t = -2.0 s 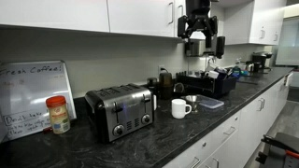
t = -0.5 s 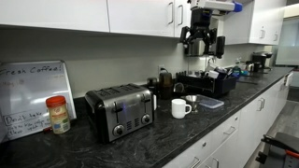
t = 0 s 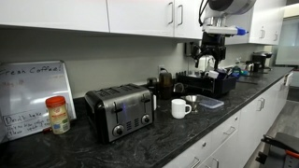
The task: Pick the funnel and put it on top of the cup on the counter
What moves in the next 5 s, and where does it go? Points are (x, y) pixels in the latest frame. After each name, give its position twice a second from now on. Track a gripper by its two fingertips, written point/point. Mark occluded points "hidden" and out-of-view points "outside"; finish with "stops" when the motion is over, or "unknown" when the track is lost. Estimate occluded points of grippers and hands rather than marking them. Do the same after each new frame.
gripper: (214, 68)/(197, 67) (217, 72)/(200, 72) (217, 72)/(200, 72) (219, 78)/(202, 76) (219, 89)/(202, 87) (215, 95)/(199, 92) (211, 97)/(196, 94) (209, 97)/(195, 92) (212, 100)/(197, 96) stops

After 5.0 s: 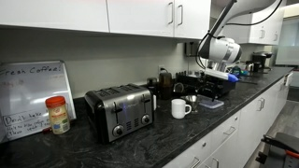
gripper: (212, 100)/(197, 96) (208, 103)/(194, 97) (208, 105)/(194, 99) (206, 105)/(193, 99) (206, 105)/(193, 99) (203, 105)/(194, 101) (199, 105)/(197, 104) (197, 103)/(197, 102) (198, 102)/(197, 102) (199, 101)/(198, 101) (201, 99)/(200, 99)

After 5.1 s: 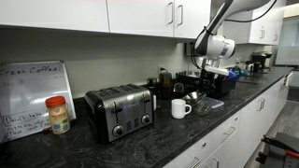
metal funnel: (196, 102) (197, 97) (195, 92) (196, 86) (194, 81) (190, 77) (185, 77) (181, 84) (176, 87) (171, 82) (169, 82)
gripper: (201, 99)/(201, 99) (202, 95)/(202, 95) (200, 90)/(199, 90) (199, 82)/(199, 82) (198, 75)/(197, 75) (194, 71)/(193, 71) (188, 73)/(187, 73) (184, 80)/(183, 80) (180, 84)/(179, 84) (174, 79)/(174, 79) (170, 79)/(170, 79)

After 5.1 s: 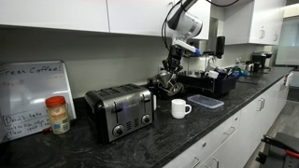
metal funnel: (168, 83) (167, 86) (168, 88) (169, 91) (170, 92) (171, 92) (173, 92) (174, 92) stops
gripper: (170, 79)/(169, 79) (169, 82)/(168, 82) (171, 85)/(170, 84) (172, 89)/(171, 88) (173, 90)/(172, 90) (176, 88)/(175, 88) (179, 90)/(178, 90) (180, 92)/(180, 92) stops

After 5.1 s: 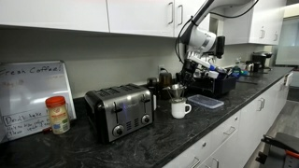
gripper: (182, 91)/(181, 91) (181, 92)/(180, 92) (182, 92)/(181, 92) (184, 92)/(184, 92) (189, 94)/(183, 91) (192, 92)/(181, 87) (193, 85)/(182, 79) (196, 78)/(184, 71) (199, 72)/(187, 66) (206, 67)/(194, 62) (216, 67)/(207, 63)

